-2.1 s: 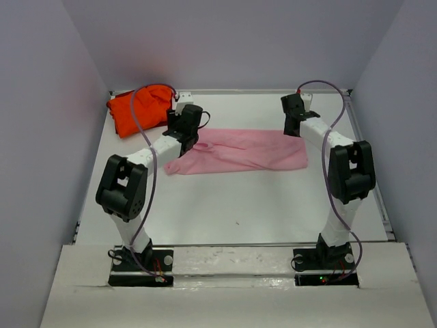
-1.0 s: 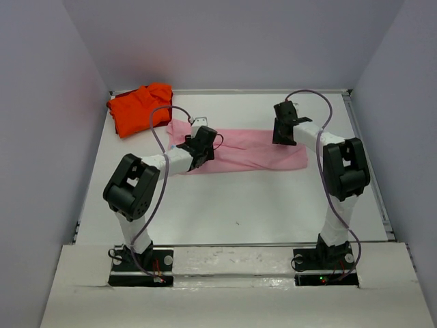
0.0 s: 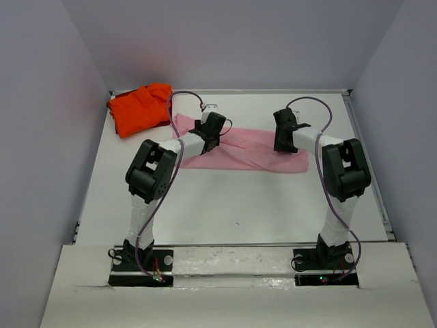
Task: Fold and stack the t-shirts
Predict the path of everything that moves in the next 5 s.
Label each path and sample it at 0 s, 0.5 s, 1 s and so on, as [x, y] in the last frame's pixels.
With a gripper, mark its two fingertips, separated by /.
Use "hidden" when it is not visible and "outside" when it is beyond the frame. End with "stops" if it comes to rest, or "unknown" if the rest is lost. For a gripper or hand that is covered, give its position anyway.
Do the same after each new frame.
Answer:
left gripper: [200, 140]/[218, 143] [196, 135]/[215, 138] [182, 119]/[205, 120] [180, 119]/[204, 121] [180, 120]/[205, 122] [180, 120]/[205, 122] [180, 121]/[205, 123] [188, 130]/[211, 132] [197, 143]/[216, 145] [193, 143]/[209, 142] [191, 142]/[207, 140]
right gripper: [275, 150]/[296, 152] [280, 145]/[300, 147] [282, 150]/[303, 152] [286, 155]/[303, 156] [286, 149]/[302, 149] [284, 140]/[299, 141] [282, 140]/[299, 140] [278, 137]/[298, 137] [274, 139]/[297, 140] [271, 141]/[294, 142] [269, 151]/[292, 154]

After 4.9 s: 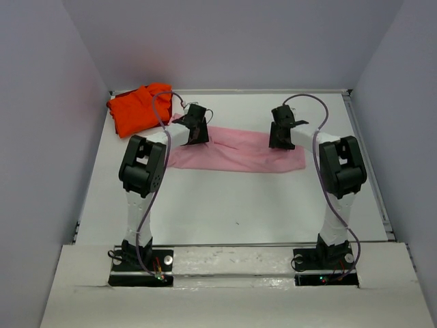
pink t-shirt: [232, 148] [231, 160] [231, 162] [234, 162] [232, 157] [222, 158] [213, 161] stops
left gripper: [191, 143]/[208, 141] [190, 136]/[206, 134] [198, 128]/[213, 126] [208, 124]/[224, 122] [203, 110]/[223, 110] [179, 110]/[205, 109] [163, 126]/[193, 123] [157, 131]/[188, 128] [152, 130]/[185, 126] [148, 130]/[183, 125] [148, 130]/[182, 125]
right gripper: [270, 146]/[293, 149] [268, 173]/[289, 177] [262, 191]/[284, 194] [257, 198]/[278, 199] [246, 200]/[267, 200] [225, 209]/[243, 206] [203, 214]/[221, 208] [199, 189]/[217, 184] [202, 150]/[219, 148] [205, 118]/[221, 119] [208, 120]/[225, 123]

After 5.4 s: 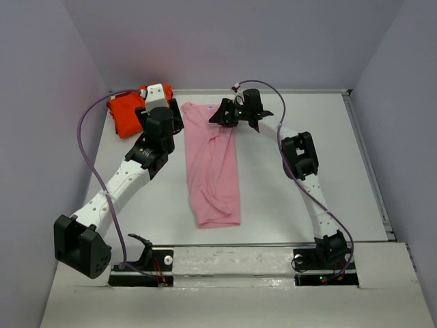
pink t-shirt: [213, 163] [224, 155] [233, 149] [230, 153] [227, 156] stops
left gripper: [147, 131]/[182, 126] [148, 131]/[182, 126] [148, 131]/[183, 126] [148, 131]/[183, 126] [149, 132]/[184, 127] [166, 147]/[199, 142] [181, 190]/[200, 183] [186, 202]/[201, 194] [189, 206]/[202, 199] [193, 208]/[203, 202] [198, 211]/[205, 205]
right gripper: [210, 121]/[227, 125] [228, 111]/[244, 115] [241, 105]/[256, 110] [236, 118]/[249, 122] [227, 124]/[242, 125] [230, 151]/[249, 153] [243, 199]/[261, 200] [230, 210]/[248, 211] [218, 216]/[237, 216] [213, 221]/[231, 220] [216, 221]/[226, 222]

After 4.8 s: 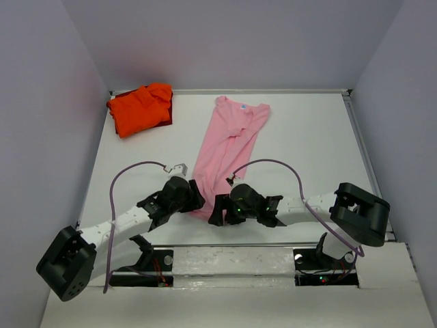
pink t-shirt: [226, 158] [229, 159] [231, 164] [233, 167] [234, 160] [233, 149] [232, 144] [233, 143] [233, 142] stops
left gripper: [195, 208]/[204, 202] [201, 212]/[205, 208] [207, 218]/[210, 215] [218, 224]/[220, 221] [219, 209]/[222, 206] [214, 189]/[217, 186] [214, 174]/[217, 172] [216, 164]/[219, 162] [219, 153]/[222, 152] [208, 150]/[221, 149] [195, 131]/[218, 128]
right gripper: [210, 222]/[227, 221] [224, 220]/[230, 222] [239, 221]/[242, 223] [249, 221]/[251, 223] [249, 208]/[252, 211] [239, 188]/[242, 190] [228, 174]/[231, 176] [228, 164]/[231, 165] [228, 154]/[231, 155] [231, 152]/[244, 152] [235, 152]/[252, 151]

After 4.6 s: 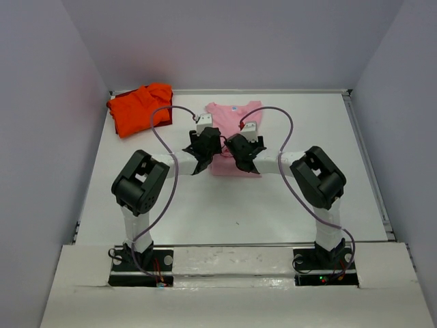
left gripper: [204, 150]/[220, 148] [191, 123]/[218, 120] [159, 139]/[191, 135] [160, 139]/[192, 134] [161, 139]/[193, 134] [161, 139]/[193, 134] [163, 139]/[195, 135] [165, 139]/[196, 135] [173, 146]/[200, 142] [194, 174]/[211, 168] [199, 174]/[215, 168]
right gripper: [232, 152]/[249, 152] [236, 152]/[253, 150] [229, 163]/[246, 159] [226, 158]/[242, 154] [223, 154]/[239, 150] [227, 144]/[243, 140] [225, 137]/[240, 133] [232, 133]/[250, 130] [248, 137]/[270, 136] [258, 181]/[274, 181] [252, 181]/[268, 181]

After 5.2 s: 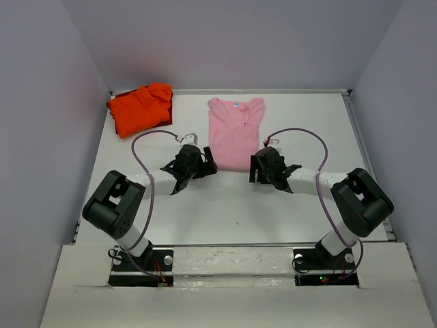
pink t-shirt: [235, 135] [235, 135] [234, 133] [234, 133] [241, 141] [243, 143] [241, 148] [237, 158] [235, 163] [236, 157] [236, 149]
left gripper: [201, 176]/[217, 170] [203, 173]/[218, 167] [210, 169]/[217, 166] [210, 169]/[214, 167] [216, 178]/[219, 176] [219, 180]/[222, 178] [218, 185]/[222, 182] [216, 197]/[220, 194] [215, 200]/[218, 197] [214, 183]/[217, 180] [214, 169]/[216, 166]
right gripper: [251, 181]/[267, 182] [247, 176]/[263, 177] [250, 172]/[258, 174] [252, 171]/[256, 172] [258, 180]/[261, 181] [259, 182]/[263, 183] [259, 185]/[263, 187] [259, 195]/[263, 196] [260, 196]/[264, 199] [260, 181]/[263, 183] [257, 168]/[260, 170]

